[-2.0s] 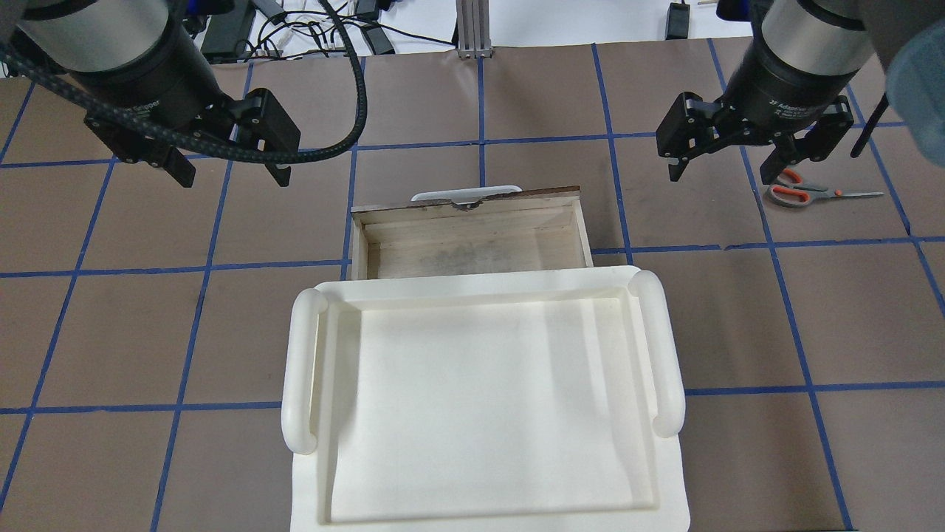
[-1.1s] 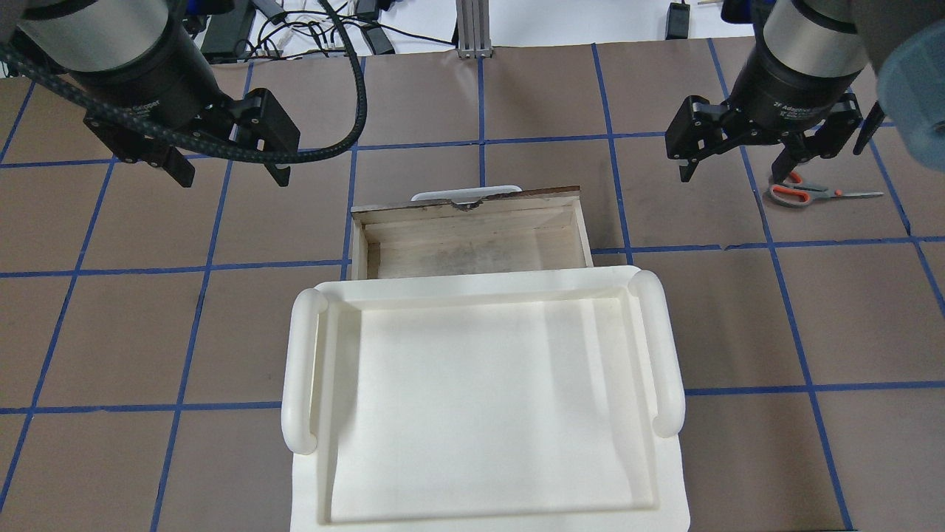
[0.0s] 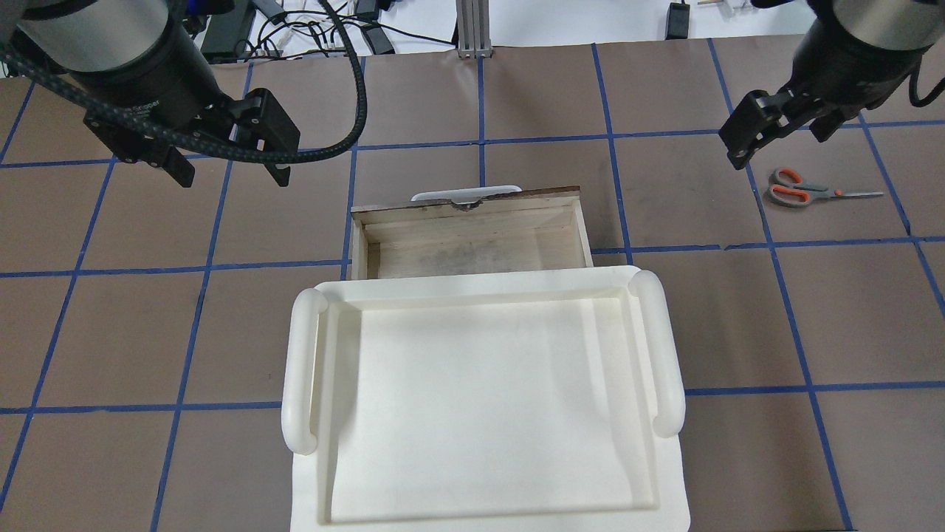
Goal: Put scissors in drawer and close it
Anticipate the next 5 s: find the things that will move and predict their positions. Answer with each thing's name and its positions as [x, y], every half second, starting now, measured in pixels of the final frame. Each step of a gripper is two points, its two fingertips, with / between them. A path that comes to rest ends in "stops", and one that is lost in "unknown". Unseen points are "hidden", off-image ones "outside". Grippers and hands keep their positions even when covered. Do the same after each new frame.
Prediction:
robot's right gripper: [733, 162]/[810, 137] [802, 155]/[850, 113] [864, 168]/[879, 118] [855, 185]/[853, 138] [855, 201]/[847, 155] [850, 204]/[844, 160] [847, 201]/[838, 158] [834, 211]/[822, 170] [831, 215]/[819, 177] [829, 214]/[819, 184] [831, 204]/[825, 190]

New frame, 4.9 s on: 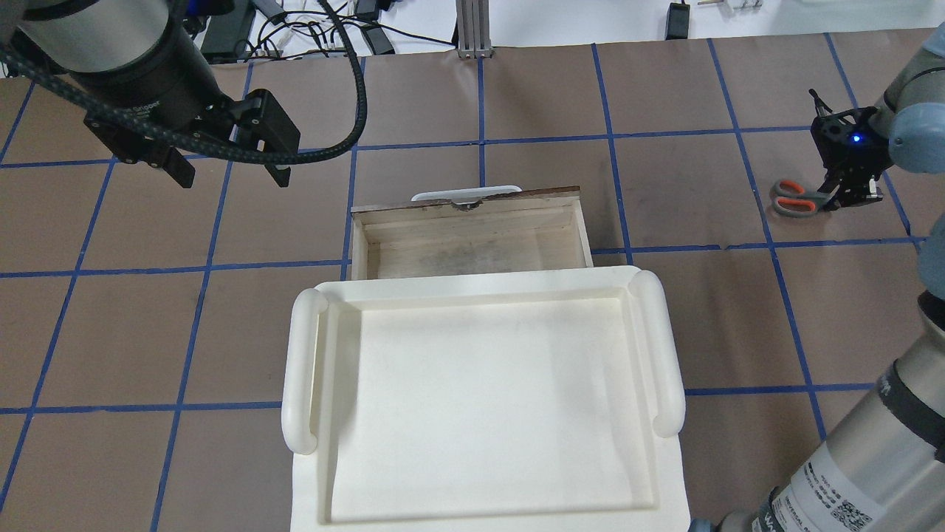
orange and grey scissors: [824, 199] [806, 169] [788, 139] [745, 122] [641, 142] [548, 171] [492, 210] [474, 229] [455, 248] [450, 257] [455, 258]
robot's right gripper: [829, 207]/[824, 193] [839, 189]/[833, 175] [825, 145]/[818, 129] [757, 123]/[750, 105] [647, 139]/[640, 120] [558, 181]/[552, 161] [500, 223]/[495, 204] [476, 248]/[471, 230] [461, 264]/[457, 246] [460, 266]/[456, 248] [459, 271]/[454, 239]

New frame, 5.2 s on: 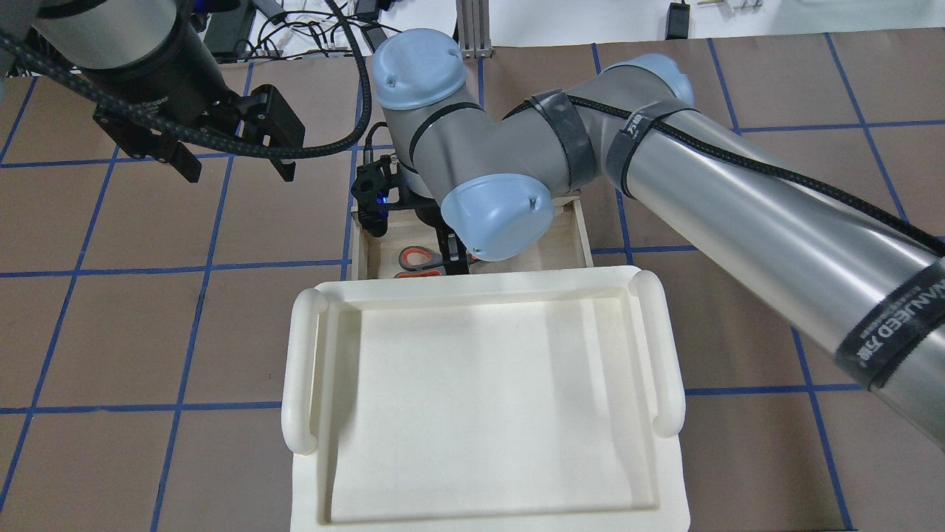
wooden drawer with white handle: [470, 245] [470, 245] [470, 245] [470, 245] [470, 245] [470, 245] [470, 247] [473, 256] [476, 282] [477, 316] hidden
robot's left gripper: [201, 176]/[287, 174] [207, 169]/[293, 166] [273, 135]/[350, 132] [364, 130]/[430, 130] [412, 139]/[470, 140] [438, 168]/[492, 169] [441, 183]/[494, 187] [437, 200]/[492, 203] [433, 217]/[491, 219] [418, 253]/[478, 256] [411, 278]/[473, 282]
robot's right gripper: [458, 274]/[453, 228] [486, 230]/[498, 173] [537, 169]/[591, 135] [597, 132]/[667, 116] [634, 131]/[707, 120] [638, 130]/[711, 119] [639, 130]/[713, 118] [640, 126]/[716, 119] [638, 127]/[715, 123] [638, 132]/[714, 128] [638, 136]/[714, 133]

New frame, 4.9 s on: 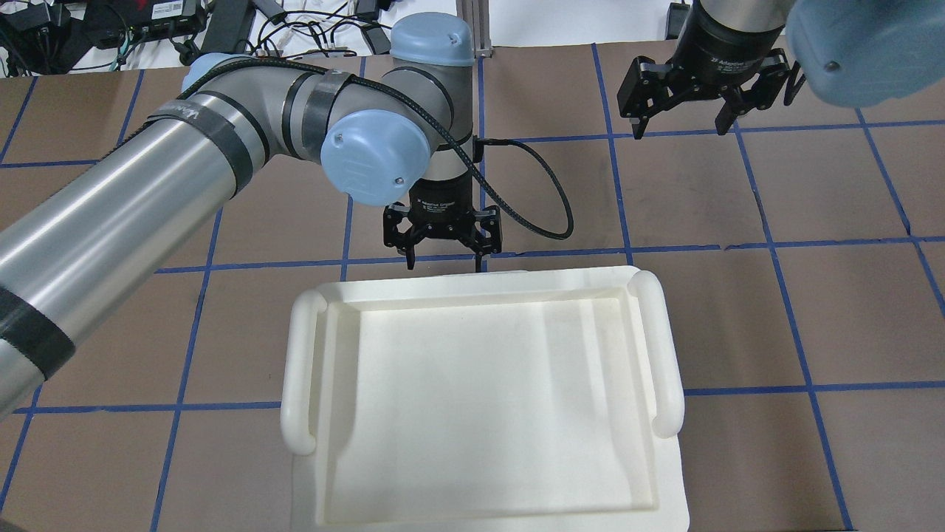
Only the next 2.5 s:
robot's left gripper: [412, 273]/[474, 277] [410, 279]/[472, 282] [403, 219]/[467, 222] [345, 171]/[424, 172] [267, 186]/[351, 186] [225, 149]/[307, 143]

